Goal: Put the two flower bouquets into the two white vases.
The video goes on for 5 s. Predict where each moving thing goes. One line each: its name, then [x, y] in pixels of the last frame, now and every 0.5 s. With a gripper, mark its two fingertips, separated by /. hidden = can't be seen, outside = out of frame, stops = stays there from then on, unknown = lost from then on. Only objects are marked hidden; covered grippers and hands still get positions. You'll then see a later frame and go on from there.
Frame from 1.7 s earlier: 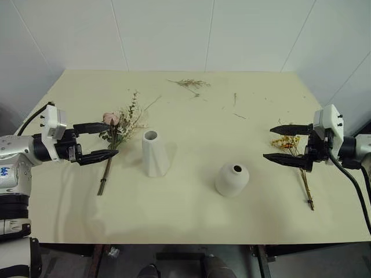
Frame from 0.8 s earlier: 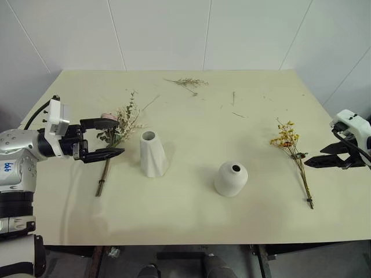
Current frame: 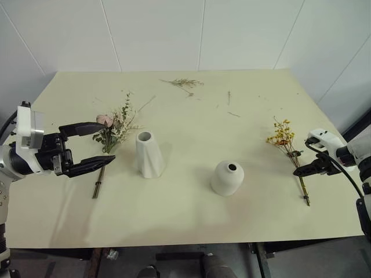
yellow flower bouquet: [292, 153] [297, 109] [302, 64] [288, 51] [264, 67] [271, 58] [271, 71] [270, 84] [268, 89] [268, 92] [270, 93]
left gripper: [106, 126]/[116, 157] [110, 121]/[118, 151] [114, 116]/[120, 146] [114, 116]/[118, 145] [111, 123]/[114, 151] [112, 125]/[115, 152] [114, 125]/[117, 152] [115, 125]/[118, 152] stops
right gripper: [296, 171]/[293, 174] [289, 136]/[286, 139] [282, 100]/[279, 104] [262, 97]/[259, 100] [240, 121]/[237, 124] [243, 116]/[240, 118] [245, 124]/[242, 127] [247, 132]/[244, 135] [245, 134]/[242, 137] [244, 135]/[241, 138] [244, 137]/[241, 140]

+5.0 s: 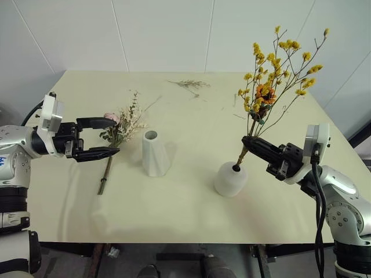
yellow flower bouquet: [270, 93] [261, 100] [250, 111] [240, 122] [238, 123] [238, 123] [238, 123] [238, 123] [238, 123] [240, 123] [242, 123]
pink and white flower bouquet: [119, 134] [119, 134] [119, 134] [119, 134] [119, 134] [119, 134] [120, 134] [125, 134] [117, 101] [102, 43] [112, 32]
left gripper: [117, 123]/[120, 150] [118, 122]/[121, 150] [117, 122]/[121, 149] [101, 126]/[109, 149] [81, 142]/[95, 157] [92, 158]/[106, 169] [108, 162]/[118, 168] [111, 161]/[116, 164] [107, 135]/[110, 137] [112, 92]/[115, 93] [130, 75]/[134, 77]
right gripper: [244, 137]/[241, 140] [242, 141]/[239, 144] [245, 142]/[239, 150] [272, 136]/[263, 153] [302, 123]/[294, 144] [296, 117]/[291, 141] [286, 128]/[282, 151] [282, 131]/[278, 153] [285, 129]/[280, 152] [292, 124]/[285, 147] [292, 117]/[287, 145]

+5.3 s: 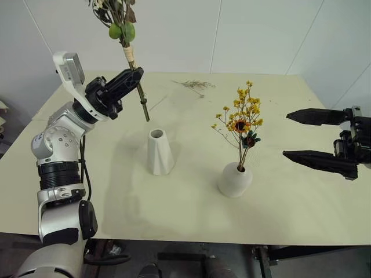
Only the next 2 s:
pink and white flower bouquet: [123, 30] [130, 42] [139, 51] [125, 90] [132, 97]
left gripper: [140, 69]/[144, 71] [149, 92]/[153, 93] [158, 103]/[162, 105] [143, 110]/[155, 121] [131, 126]/[140, 146]
right gripper: [286, 117]/[282, 153] [285, 116]/[281, 151] [281, 118]/[274, 152] stops

